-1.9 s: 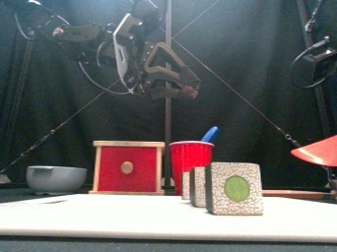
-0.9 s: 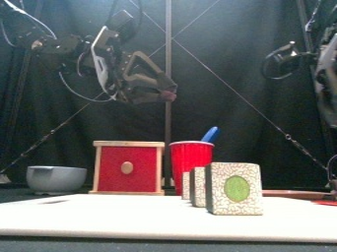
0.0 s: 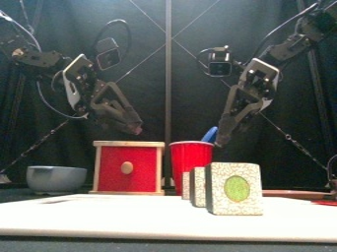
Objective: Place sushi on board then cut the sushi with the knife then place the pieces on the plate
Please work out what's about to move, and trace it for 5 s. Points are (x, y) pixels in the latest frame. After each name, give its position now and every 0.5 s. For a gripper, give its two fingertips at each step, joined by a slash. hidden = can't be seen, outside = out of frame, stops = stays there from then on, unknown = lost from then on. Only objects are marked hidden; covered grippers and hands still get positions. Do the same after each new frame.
sushi piece with red centre: (196, 186) (196, 186) (199, 184) (217, 172) (239, 154) (233, 167) hidden hidden hidden hidden hidden
sushi piece with green centre: (205, 186) (205, 186) (205, 186) (205, 186) (205, 186) (205, 186) (205, 186) (205, 186) (205, 186) (205, 186) (218, 172)
robot's left gripper: (132, 122)/(130, 111) (131, 124)/(129, 113) (131, 126)/(129, 115) (129, 129)/(127, 118) stops
robot's right gripper: (225, 121)/(222, 134) (203, 144)/(200, 154) (196, 169)/(195, 174) (217, 153)/(216, 158) (236, 144)/(239, 149) (230, 163)/(236, 167) (234, 170)/(242, 173) (227, 130)/(230, 139) (226, 113)/(219, 129) (211, 140)/(205, 152) (210, 166)/(206, 171)

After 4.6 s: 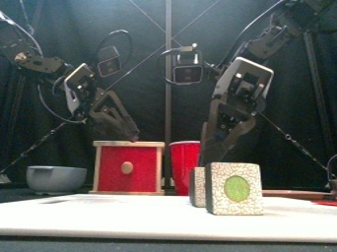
sushi piece with green centre: (205, 186) (221, 169) (238, 151) hidden hidden hidden hidden hidden hidden hidden hidden
sushi piece with red centre: (212, 187) (212, 187) (212, 187) (212, 187) (212, 187) (212, 187) (212, 187) (212, 187) (212, 187) (223, 184) (252, 154)
robot's right gripper: (210, 146)/(204, 157) (212, 161)/(209, 167) (235, 134)/(237, 141) (245, 150)/(250, 154) (251, 177)/(257, 178) (250, 162)/(259, 164) (246, 113)/(240, 125) (231, 103)/(221, 126) (217, 140)/(208, 158) (217, 156)/(211, 168) (246, 132)/(246, 142)

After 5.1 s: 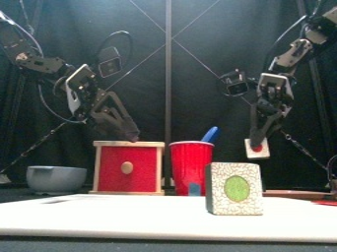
sushi piece with red centre: (257, 148) (263, 164) (270, 179) (272, 185) stops
sushi piece with green centre: (234, 188) (234, 188) (234, 188) (234, 188) (234, 188) (234, 188) (233, 188) (245, 180) (278, 160) (284, 167) (286, 182)
robot's right gripper: (250, 135)/(252, 143) (260, 154)/(268, 157) (266, 177)/(273, 178) (259, 160)/(269, 162) (251, 102)/(243, 115) (249, 92)/(232, 121) (249, 137)/(227, 160) (229, 151)/(219, 165) (266, 143)/(266, 152) (279, 155)/(283, 159) (278, 178)/(283, 179)

